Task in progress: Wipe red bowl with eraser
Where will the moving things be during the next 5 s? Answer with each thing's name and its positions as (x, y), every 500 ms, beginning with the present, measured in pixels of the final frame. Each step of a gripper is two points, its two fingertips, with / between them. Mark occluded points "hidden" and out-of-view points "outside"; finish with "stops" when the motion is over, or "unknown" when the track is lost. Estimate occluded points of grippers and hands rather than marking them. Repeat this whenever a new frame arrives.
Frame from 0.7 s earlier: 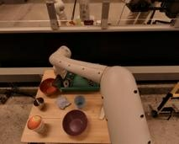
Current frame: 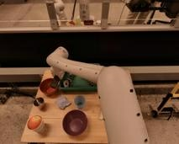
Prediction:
black eraser: (55, 82) (51, 83) (47, 84) (45, 86) (49, 86) (46, 85) (44, 83) (46, 84) (49, 84) (49, 82) (46, 81)
robot's right gripper: (58, 75)/(57, 75) (53, 77)/(52, 76) (48, 77)/(47, 77) (46, 80)/(45, 80) (51, 80)/(50, 80) (49, 78)/(48, 78) (46, 76)/(45, 76) (47, 79)/(46, 79) (51, 77)/(50, 77) (49, 74)/(48, 74) (47, 74)/(46, 74)

